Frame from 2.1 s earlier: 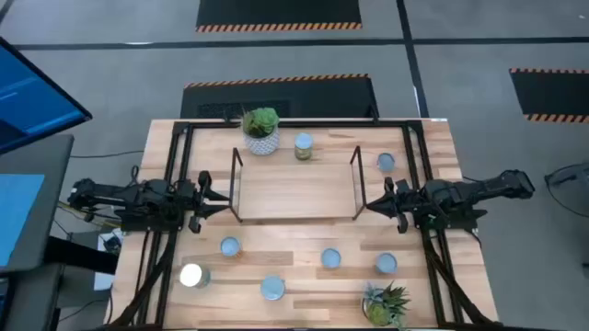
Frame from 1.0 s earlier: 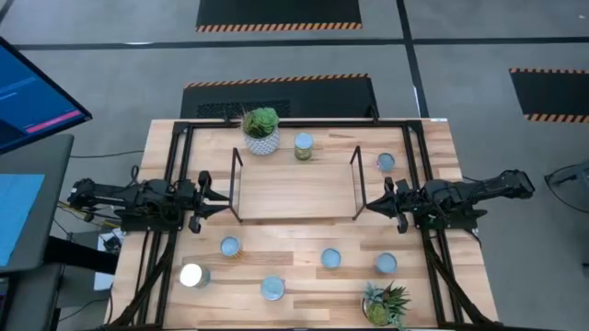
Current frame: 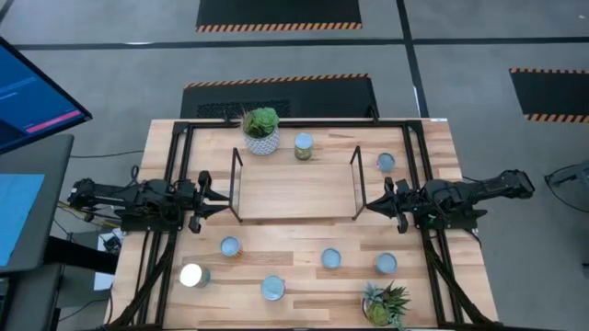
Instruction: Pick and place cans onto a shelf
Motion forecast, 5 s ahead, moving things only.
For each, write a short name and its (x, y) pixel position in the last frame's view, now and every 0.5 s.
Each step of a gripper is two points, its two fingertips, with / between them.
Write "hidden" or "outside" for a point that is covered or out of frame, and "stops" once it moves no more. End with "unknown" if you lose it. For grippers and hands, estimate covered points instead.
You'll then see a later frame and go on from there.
robot's left gripper: (230, 200)/(229, 206) (227, 181)/(227, 187) (219, 163)/(220, 165) (207, 150)/(209, 152) (201, 144)/(203, 146) (204, 146)/(206, 148) (207, 148)/(209, 151) stops
robot's right gripper: (366, 208)/(365, 206) (366, 207)/(365, 206) (371, 177)/(371, 176) (408, 141)/(408, 140) (399, 96)/(401, 94) (344, 63)/(346, 62) (311, 101)/(312, 99) (298, 140)/(299, 138) (294, 146)/(294, 145) (291, 149)/(295, 141) (292, 147)/(298, 139)

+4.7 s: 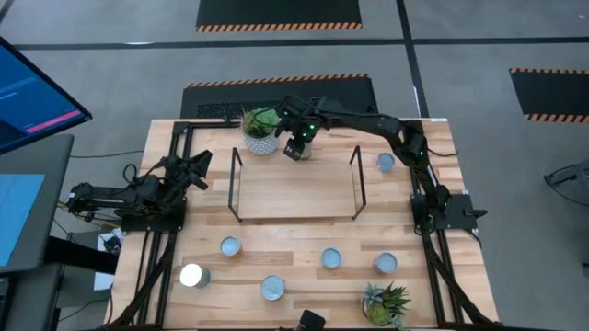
green-label can: (303, 146) (303, 146) (303, 146) (303, 146) (304, 144) (307, 141) (281, 154) (266, 165) (267, 172) stops
robot's right gripper: (290, 148)/(296, 139) (293, 146)/(298, 139) (292, 148)/(297, 140) (293, 153)/(297, 146) (299, 145)/(300, 144) (305, 137)/(305, 137) (283, 151)/(283, 151) (266, 162)/(266, 162) (269, 174)/(269, 174) (268, 177)/(268, 176) (266, 179)/(267, 174)

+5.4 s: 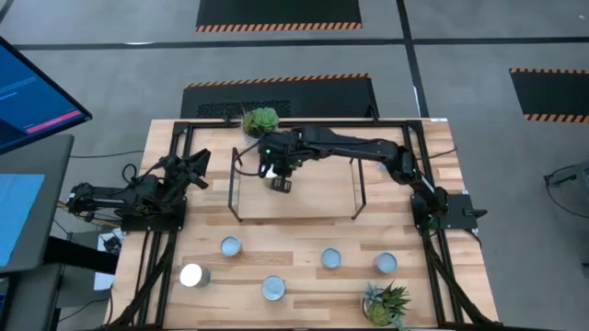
green-label can: (271, 176) (266, 175) (261, 174) (257, 174) stops
robot's left gripper: (207, 150)/(211, 152) (208, 150)/(211, 152) (208, 150)/(211, 153) (208, 150)/(211, 153) (208, 150)/(211, 152) (215, 159)/(216, 163) (212, 191)/(212, 196) (195, 237)/(196, 242) (193, 254)/(195, 261) (191, 261)/(192, 267) (192, 266)/(192, 268)
robot's right gripper: (275, 169)/(276, 165) (288, 174)/(288, 170) (274, 173)/(275, 169) (264, 173)/(265, 168) (265, 171)/(266, 167) (311, 149)/(312, 145) (347, 135)/(350, 131) (346, 167)/(347, 161) (348, 197)/(348, 191) stops

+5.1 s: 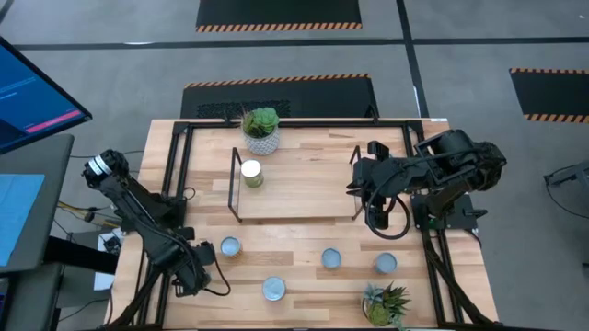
teal-label can: (194, 276) (221, 271) (248, 267) (275, 210) (274, 203) (272, 200) (271, 200) (271, 200) (271, 200) (270, 201) (257, 201)
robot's left gripper: (192, 267)/(192, 267) (192, 268)/(192, 268) (238, 253)/(238, 253) (261, 200)/(261, 200) (263, 193)/(263, 193) (271, 190)/(271, 190) (271, 190)/(271, 190) (271, 185)/(271, 188) (294, 186)/(295, 190) (296, 200)/(296, 204) (276, 194)/(275, 199)

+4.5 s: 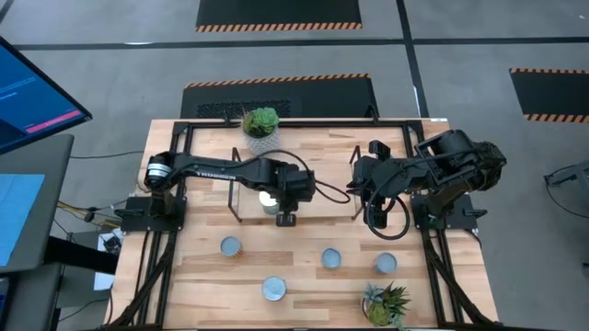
teal-label can: (270, 201) (257, 201) (250, 200) stops
robot's left gripper: (296, 200)/(296, 204) (276, 194)/(275, 199) (265, 192)/(265, 197) (270, 186)/(270, 190) (253, 238)/(252, 243) (218, 224)/(218, 230) (200, 213)/(201, 218) stops
robot's right gripper: (347, 193)/(347, 187) (347, 193)/(347, 187) (347, 193)/(347, 187) (347, 193)/(347, 187) (348, 198)/(349, 192) (311, 231)/(311, 225) (271, 268)/(272, 263) (268, 279)/(269, 275) (272, 283)/(273, 278) stops

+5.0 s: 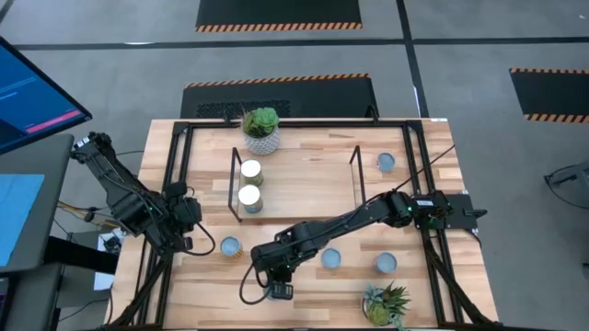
wide silver-top can: (272, 288) (272, 288) (273, 288) (274, 288) (275, 290) (274, 290) (276, 255) (279, 192) (277, 176) (276, 178) (275, 180)
robot's right gripper: (276, 281)/(276, 277) (276, 281)/(276, 276) (276, 281)/(276, 276) (276, 282)/(275, 274) (277, 286)/(277, 277) (277, 282)/(278, 280) (275, 253)/(276, 253) (283, 169)/(283, 169) (284, 166)/(284, 166) (279, 163)/(279, 163) (278, 167)/(279, 165)

